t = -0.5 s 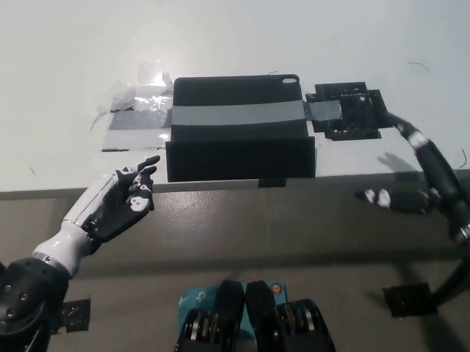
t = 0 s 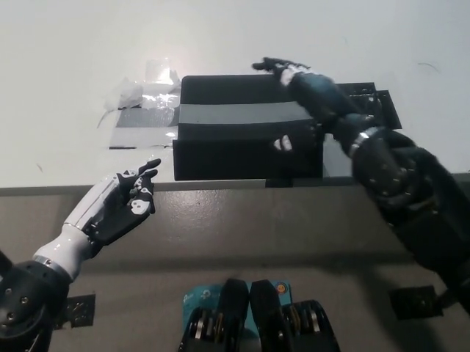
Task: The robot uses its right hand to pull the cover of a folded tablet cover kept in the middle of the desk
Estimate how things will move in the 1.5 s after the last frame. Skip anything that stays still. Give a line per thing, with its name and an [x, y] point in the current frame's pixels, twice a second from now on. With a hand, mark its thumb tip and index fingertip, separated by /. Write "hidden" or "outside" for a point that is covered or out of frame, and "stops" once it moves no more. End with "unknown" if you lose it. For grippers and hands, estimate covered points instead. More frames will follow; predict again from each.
right robot hand: [269, 145]/[253, 66] [270, 196]/[253, 135] [263, 188]/[250, 136] [265, 179]/[259, 130]

